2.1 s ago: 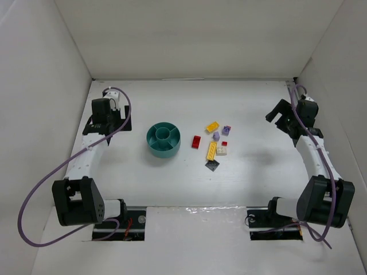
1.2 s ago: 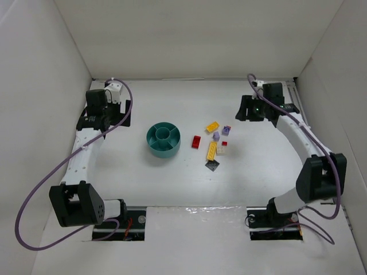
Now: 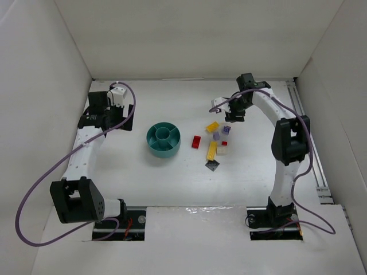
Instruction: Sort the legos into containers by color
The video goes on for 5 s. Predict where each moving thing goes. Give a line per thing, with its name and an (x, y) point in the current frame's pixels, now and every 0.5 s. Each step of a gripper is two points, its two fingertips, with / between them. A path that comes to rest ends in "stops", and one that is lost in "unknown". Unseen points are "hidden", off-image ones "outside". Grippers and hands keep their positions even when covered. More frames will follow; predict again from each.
short yellow lego brick: (213, 127) (213, 127) (213, 127) (211, 125) (203, 116) (174, 105) (171, 106) (166, 107) (166, 109) (165, 116) (168, 124)
robot's left gripper: (111, 119)/(132, 123) (113, 119)/(133, 124) (113, 119)/(133, 124) (114, 119)/(134, 124) (126, 108)/(142, 112) (148, 101)/(160, 103) (157, 101)/(167, 102) (161, 101)/(166, 102) (162, 103)/(163, 103) (158, 105)/(160, 105) (159, 117)/(161, 118)
robot's right gripper: (231, 122)/(228, 111) (223, 126)/(218, 116) (218, 132)/(212, 122) (215, 133)/(211, 124) (205, 121)/(205, 115) (172, 111)/(174, 105) (169, 110)/(171, 105) (164, 111)/(166, 105) (164, 112)/(168, 106) (194, 128)/(203, 119) (210, 127)/(221, 121)

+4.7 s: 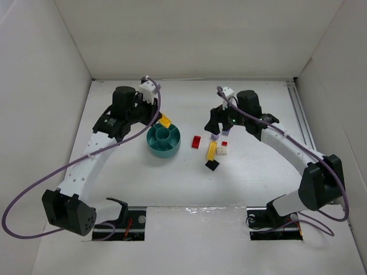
short yellow lego brick: (164, 120) (170, 125) (173, 131) (173, 136) hidden (175, 139) stops
robot's left gripper: (159, 114)/(161, 114) (166, 120)/(167, 121) (171, 125)/(172, 126) (171, 127)/(173, 128) (173, 127)/(175, 129) (168, 129)/(176, 134) (155, 81)/(176, 91) (144, 81)/(165, 89) (141, 83)/(162, 90) (141, 83)/(162, 91) (142, 86)/(163, 93)
robot's right gripper: (204, 127)/(214, 120) (211, 127)/(222, 122) (217, 125)/(228, 121) (218, 125)/(230, 121) (218, 128)/(229, 123) (218, 132)/(227, 127) (220, 160)/(220, 147) (224, 145)/(215, 135) (217, 151)/(207, 141) (217, 157)/(206, 147) (216, 155)/(207, 145)

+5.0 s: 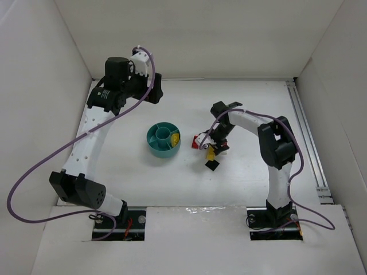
long yellow lego plate: (211, 151) (212, 149) (200, 119) (189, 108) (185, 111) (176, 114) (171, 124) (171, 135) (172, 138) (173, 140) (173, 141)
robot's left gripper: (142, 86)/(163, 93) (144, 95)/(164, 101) (163, 101)/(178, 106) (176, 105)/(185, 106) (179, 107)/(184, 107) (177, 106)/(178, 107) (167, 119)/(169, 121) (169, 128)/(171, 129) (172, 131)/(174, 133) (168, 127)/(179, 134) (165, 99)/(180, 107)
robot's right gripper: (216, 155)/(207, 145) (216, 151)/(212, 146) (200, 123)/(201, 116) (188, 114)/(191, 108) (183, 115)/(186, 109) (186, 126)/(195, 114) (209, 129)/(221, 119) (213, 131)/(226, 123) (214, 130)/(227, 123) (221, 134)/(234, 128) (225, 154)/(238, 147)

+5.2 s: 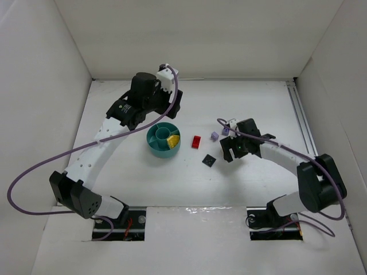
white lego brick: (227, 151) hidden hidden (219, 132) (205, 100) (198, 91) (195, 91) hidden (190, 90) (173, 106) (157, 140)
robot's left gripper: (163, 98)/(179, 107) (161, 99)/(178, 108) (161, 100)/(178, 109) (159, 110)/(175, 118) (172, 103)/(188, 114) (179, 96)/(196, 103) (182, 90)/(197, 95) (188, 84)/(196, 88) (192, 87)/(196, 89) (169, 103)/(172, 106) (159, 136)/(161, 139)
robot's right gripper: (224, 158)/(237, 151) (222, 153)/(231, 148) (222, 152)/(226, 148) (215, 116)/(220, 115) (203, 94)/(204, 99) (198, 86)/(198, 92) (195, 84)/(194, 91) (192, 85)/(191, 92) (196, 80)/(194, 92) (230, 82)/(234, 93) (235, 107)/(245, 110)

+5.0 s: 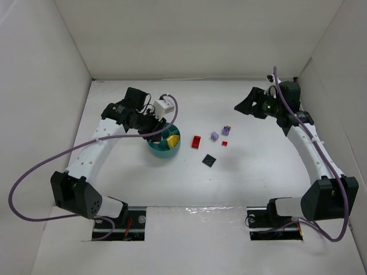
white lego brick: (157, 141) (159, 146) (160, 146) stops
black square lego plate: (209, 160) (209, 160) (209, 160) (209, 160) (209, 160) (209, 160) (209, 160) (209, 160) (208, 154) (198, 127) (190, 125)
robot's left gripper: (159, 136)/(161, 139) (162, 141)/(164, 143) (160, 139)/(164, 144) (152, 106)/(162, 115) (145, 97)/(159, 106) (144, 99)/(159, 107) (143, 99)/(158, 107) (141, 97)/(156, 106) (138, 96)/(156, 106) (166, 101)/(176, 107) (176, 111)/(182, 114)
robot's right gripper: (235, 107)/(245, 110) (236, 110)/(246, 112) (236, 110)/(247, 112) (219, 136)/(229, 131) (204, 167)/(213, 157) (206, 168)/(217, 158) (205, 169)/(216, 158) (207, 165)/(213, 158) (209, 157)/(216, 151) (194, 129)/(202, 123) (188, 128)/(195, 122)

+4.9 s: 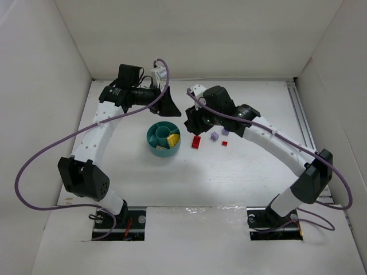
black square lego plate: (190, 125) (186, 123) (182, 120) (169, 117) (153, 120) (147, 129) (149, 133) (151, 136) stops
robot's left gripper: (175, 110)/(181, 114) (176, 112)/(182, 115) (178, 112)/(181, 114) (178, 114)/(178, 114) (147, 119)/(148, 120) (145, 126)/(146, 126) (148, 127)/(149, 127) (147, 126)/(152, 127) (128, 109)/(147, 112) (122, 111)/(142, 111) (124, 113)/(144, 113)
robot's right gripper: (188, 128)/(196, 123) (183, 121)/(191, 115) (180, 122)/(188, 116) (177, 122)/(190, 112) (202, 129)/(217, 123) (207, 126)/(221, 121) (208, 125)/(223, 121) (204, 129)/(218, 125) (179, 117)/(192, 112) (176, 121)/(189, 114) (172, 124)/(184, 116)

